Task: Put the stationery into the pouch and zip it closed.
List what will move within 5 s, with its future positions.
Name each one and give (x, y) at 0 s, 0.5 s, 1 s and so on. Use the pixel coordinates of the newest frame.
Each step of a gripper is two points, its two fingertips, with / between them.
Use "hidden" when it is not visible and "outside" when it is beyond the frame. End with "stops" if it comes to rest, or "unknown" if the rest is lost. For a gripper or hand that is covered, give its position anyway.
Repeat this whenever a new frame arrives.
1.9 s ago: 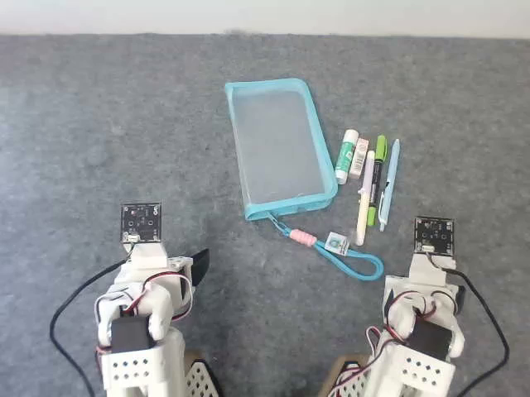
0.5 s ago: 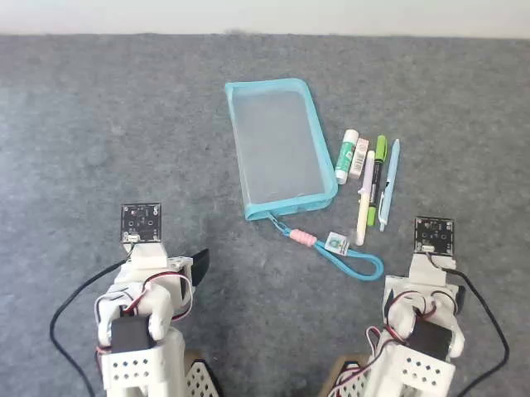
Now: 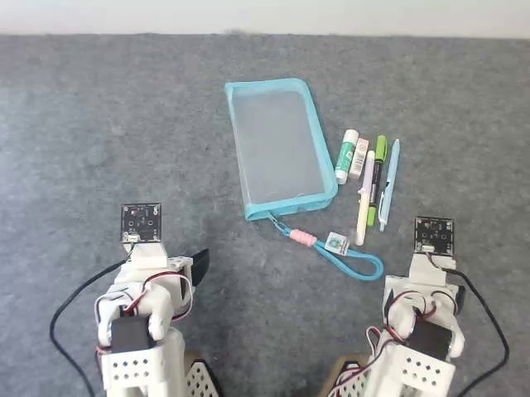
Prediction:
right gripper: (411, 271)/(460, 285) (411, 271)/(460, 285) (411, 271)/(460, 285) (411, 271)/(460, 285) (408, 270)/(458, 281) (392, 261)/(445, 261) (357, 244)/(409, 228) (308, 222)/(358, 189) (289, 230)/(330, 201) (291, 241)/(329, 213) (294, 242)/(322, 220)

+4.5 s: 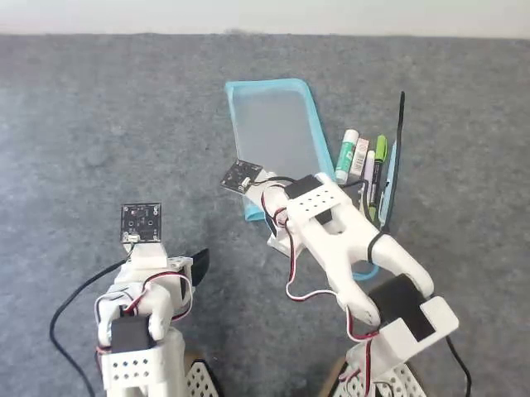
left gripper: (151, 241)/(208, 249) (151, 241)/(208, 249) (151, 241)/(208, 249) (151, 241)/(208, 249) (151, 241)/(208, 249) (151, 237)/(205, 244) (154, 209)/(198, 214) (162, 169)/(226, 177) (169, 179)/(238, 191) (175, 183)/(238, 196) (182, 182)/(240, 193)
right gripper: (291, 241)/(329, 213) (294, 242)/(322, 220) (296, 243)/(315, 228) (298, 244)/(305, 237) (289, 226)/(296, 221) (284, 214)/(290, 208) (276, 211)/(283, 205) (264, 209)/(272, 204) (264, 211)/(273, 205) (266, 214)/(274, 208) (267, 217)/(275, 210)

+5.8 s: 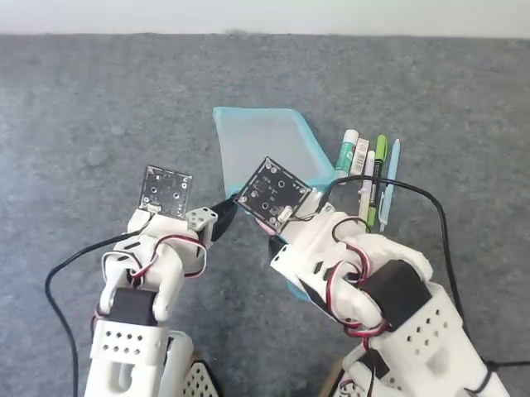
blue mesh zipper pouch: (272, 156) (279, 162) (286, 168) (292, 174) (278, 172) (263, 170) (247, 165) (242, 160) (241, 160) (242, 159) (247, 158)
left gripper: (184, 184)/(238, 194) (192, 182)/(240, 195) (200, 180)/(242, 196) (208, 178)/(243, 197) (204, 181)/(225, 191) (200, 184)/(206, 186) (181, 183)/(188, 184) (178, 183)/(185, 184) (178, 183)/(185, 184) (180, 183)/(187, 184) (188, 185)/(199, 186)
right gripper: (272, 237)/(279, 230) (268, 250)/(274, 243) (263, 264)/(269, 256) (258, 278)/(264, 270) (287, 261)/(293, 253) (315, 244)/(321, 237) (316, 251)/(323, 242) (279, 266)/(298, 242) (276, 232)/(318, 175) (271, 206)/(311, 158) (270, 193)/(303, 153)

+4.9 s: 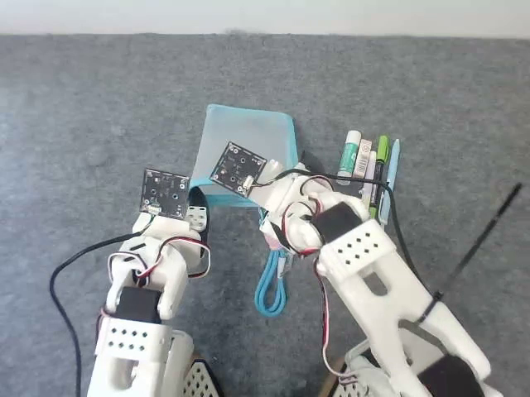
blue mesh zipper pouch: (247, 158) (248, 157) (251, 154) (257, 148) (252, 155) (247, 167) (241, 175) (223, 171) (211, 168) stops
left gripper: (190, 185)/(196, 186) (184, 182)/(211, 187) (176, 178)/(221, 188) (168, 177)/(221, 191) (175, 174)/(238, 191) (184, 176)/(226, 188) (187, 186)/(198, 190) (166, 184)/(174, 187) (153, 181)/(161, 186) stops
right gripper: (268, 194)/(304, 151) (277, 186)/(297, 162) (285, 179)/(292, 173) (286, 183)/(293, 177) (282, 190)/(289, 184) (278, 198)/(286, 191) (286, 204)/(296, 194) (315, 196)/(331, 185) (362, 172)/(385, 165) (377, 180)/(399, 178) (376, 178)/(397, 178)

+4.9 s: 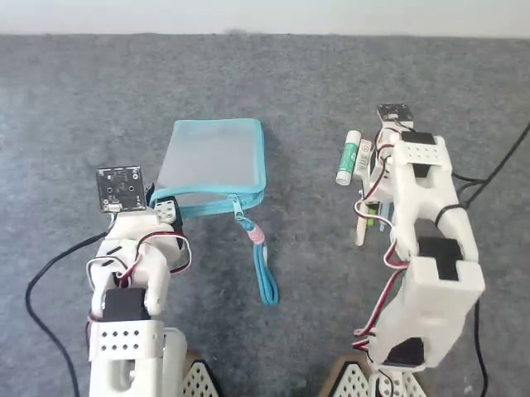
light blue pen: (389, 184) (391, 185) (391, 188) (389, 195) (386, 208) (390, 208) (393, 208) (395, 208) (396, 207) (401, 202) (398, 189)
green and black marker: (377, 180) (379, 173) (378, 169) (378, 176) (377, 183) (380, 184) (382, 185) (384, 185) (385, 184) stops
right gripper: (376, 179)/(397, 178) (377, 178)/(395, 178) (380, 179)/(396, 179) (377, 181)/(396, 182) (374, 193)/(395, 193) (379, 201)/(400, 200) (384, 208)/(404, 208) (388, 210)/(405, 211) (393, 212)/(403, 212) (397, 208)/(406, 208) (397, 194)/(405, 192)

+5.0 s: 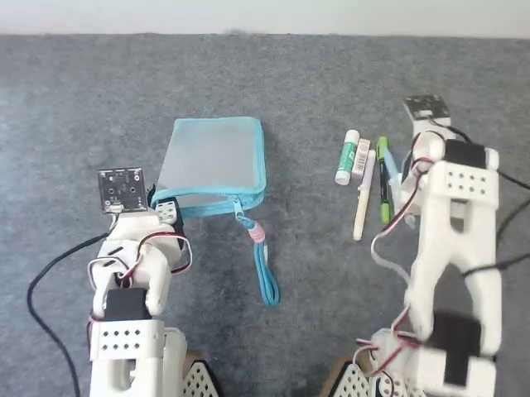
blue mesh zipper pouch: (213, 167) (222, 165) (242, 170) (239, 168) (231, 164) (238, 164) (243, 164) (246, 163) stops
light blue pen: (398, 189) (345, 174) (281, 206) (269, 222) (269, 230) (241, 189) (224, 165) (220, 163) stops
left gripper: (155, 184)/(163, 188) (170, 186)/(178, 189) (190, 183)/(199, 189) (182, 177)/(190, 183) (174, 175)/(182, 181) (184, 175)/(192, 181) (191, 176)/(199, 182) (193, 177)/(202, 182) stops
right gripper: (397, 194)/(405, 192) (349, 185)/(357, 180) (289, 218)/(296, 211) (281, 235)/(287, 227) (280, 243)/(286, 235) (251, 206)/(259, 199) (255, 188)/(266, 179) (284, 187)/(299, 176) (318, 185)/(336, 175) (358, 179)/(379, 175) (374, 181)/(394, 179)

